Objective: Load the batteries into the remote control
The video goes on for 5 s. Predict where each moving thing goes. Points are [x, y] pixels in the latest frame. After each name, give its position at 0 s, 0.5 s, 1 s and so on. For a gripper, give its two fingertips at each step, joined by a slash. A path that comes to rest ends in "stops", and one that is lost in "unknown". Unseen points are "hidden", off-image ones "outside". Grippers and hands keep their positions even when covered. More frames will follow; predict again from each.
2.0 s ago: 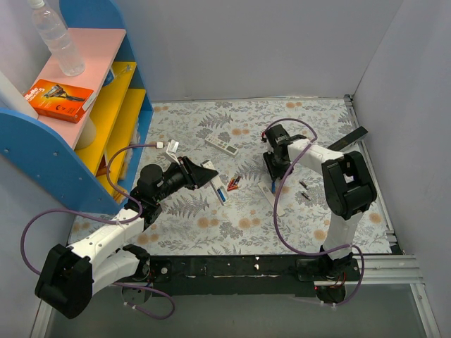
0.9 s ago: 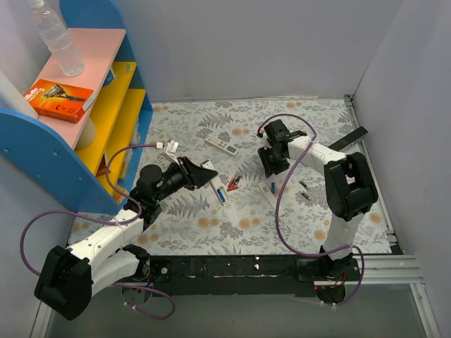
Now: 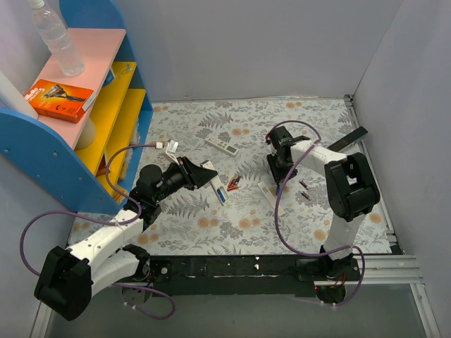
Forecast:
robot's right gripper: [278, 183]/[286, 180] [280, 187]/[287, 185] [281, 189]/[287, 181] [281, 195]/[284, 181] [278, 198]/[278, 186] [273, 194]/[274, 192] [273, 190]/[276, 187] [274, 191]/[280, 186] [280, 192]/[283, 189] [282, 191]/[282, 191] [263, 174]/[263, 174]

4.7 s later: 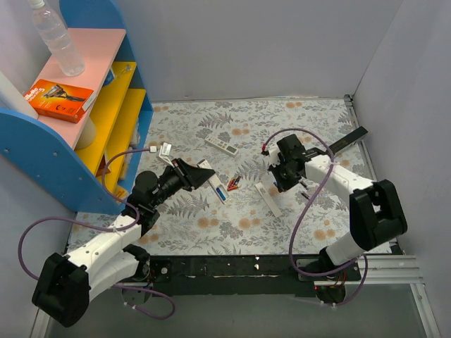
long white remote control: [214, 182] [221, 176] [225, 174] [227, 174] [228, 176] [228, 177] [228, 177] [229, 178] [230, 178] stops
blue battery: hidden [245, 173] [241, 184] [238, 186] [238, 186] [238, 187] [238, 187] [240, 188] [240, 189] stops
blue battery: [221, 194] [228, 187] [232, 185] [234, 186] [235, 187] [235, 188] [235, 189] [236, 189] [238, 190] stops
robot's left gripper: [211, 170]/[213, 170] [217, 165]/[219, 164] [222, 163]/[223, 162] [224, 164]/[225, 163] [225, 165]/[226, 164] [226, 167]/[227, 166] [226, 167]/[226, 166] [225, 167]/[226, 166] [226, 168]/[227, 166] [229, 169]/[230, 168] [231, 169]/[231, 168]
robot's right gripper: [280, 189]/[280, 189] [250, 175]/[250, 175] [244, 191]/[244, 191] [243, 191]/[243, 191] [242, 190]/[242, 190] [243, 191]/[243, 191] [241, 192]/[243, 190] [237, 191]/[244, 187] [238, 186]/[244, 177] [252, 197]/[252, 186] [246, 197]/[245, 189]

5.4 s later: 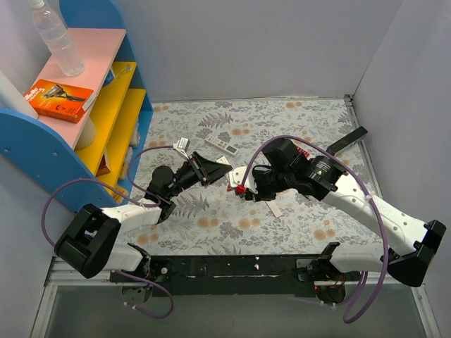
long white remote control: [233, 179] [232, 178] [231, 178] [229, 179] [226, 180] [220, 186] [218, 187] [219, 186] [223, 188] [228, 199] [233, 210]
blue battery: [242, 191] [241, 191] [240, 190] [238, 191] [235, 191] [229, 195] hidden hidden hidden hidden hidden
blue battery: [240, 192] [239, 192] [237, 192] [236, 193] [232, 193] [227, 196] hidden hidden hidden hidden hidden
robot's left gripper: [231, 168]/[232, 166] [232, 167]/[232, 166] [230, 167]/[231, 165] [229, 168]/[230, 167] [223, 166]/[225, 165] [215, 177]/[217, 175] [214, 177]/[216, 175] [214, 176]/[216, 174] [204, 175]/[213, 168] [167, 175]/[182, 164] [164, 178]/[183, 168]
robot's right gripper: [245, 198]/[244, 192] [243, 194]/[243, 191] [243, 192]/[243, 191] [239, 194]/[239, 194] [235, 197]/[239, 182] [248, 194]/[266, 177] [223, 198]/[239, 185] [219, 197]/[226, 191] [226, 199]/[230, 194] [244, 214]/[246, 208] [244, 220]/[245, 214]

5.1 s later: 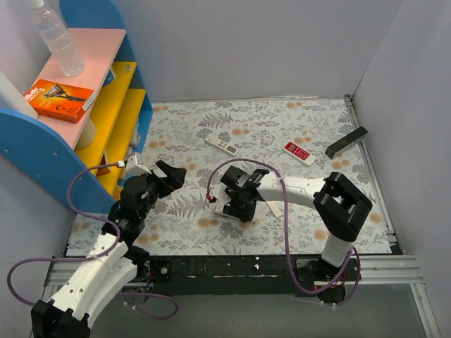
robot's left gripper: [166, 178]/[184, 169] [167, 178]/[186, 171] [168, 180]/[188, 174] stops
robot's right gripper: [243, 221]/[245, 212] [243, 212]/[250, 196] [266, 199]/[278, 193] [266, 203]/[276, 198] [266, 203]/[274, 198] [267, 201]/[269, 200] [268, 199]/[273, 195] [264, 196]/[273, 191] [262, 196]/[268, 192] stops

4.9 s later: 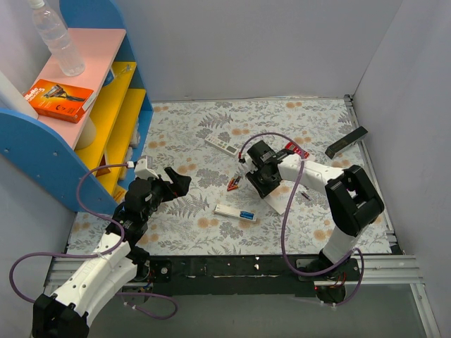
white battery cover: [268, 199] [247, 199] [219, 255] [218, 257] [220, 258] [220, 257] [222, 254] [233, 232] [236, 225] stops
robot's left gripper: [169, 182]/[190, 177] [169, 182]/[189, 177] [166, 183]/[186, 177] [164, 185]/[184, 178] [131, 175]/[151, 163] [123, 176]/[144, 162] [125, 176]/[147, 162] [126, 176]/[148, 162] [130, 176]/[152, 163] [140, 177]/[161, 165] [145, 177]/[166, 166]
robot's right gripper: [262, 196]/[266, 192] [238, 198]/[241, 193] [230, 210]/[231, 206] [223, 218]/[228, 206] [205, 241]/[210, 226] [200, 252]/[205, 239] [203, 248]/[206, 240] [215, 229]/[216, 226] [221, 225]/[224, 216] [232, 228]/[235, 219] [231, 230]/[234, 221]

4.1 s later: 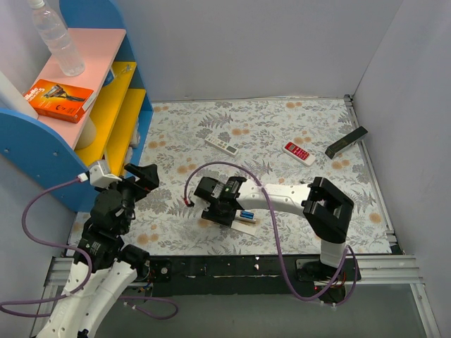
white battery cover: [235, 225] [235, 226] [235, 226] [235, 227] [235, 224] [234, 220] [235, 215] [236, 211] stops
robot's left gripper: [133, 176]/[154, 164] [141, 177]/[162, 165] [146, 177]/[166, 166] [148, 178]/[168, 168] [148, 179]/[169, 169] stops
robot's right gripper: [225, 224]/[228, 215] [231, 229]/[234, 220] [231, 230]/[234, 221] [231, 229]/[234, 221] [232, 229]/[234, 223] [229, 221]/[231, 215] [234, 211]/[236, 205] [233, 211]/[235, 205] [233, 212]/[235, 206] [234, 211]/[236, 205] [237, 211]/[238, 205]

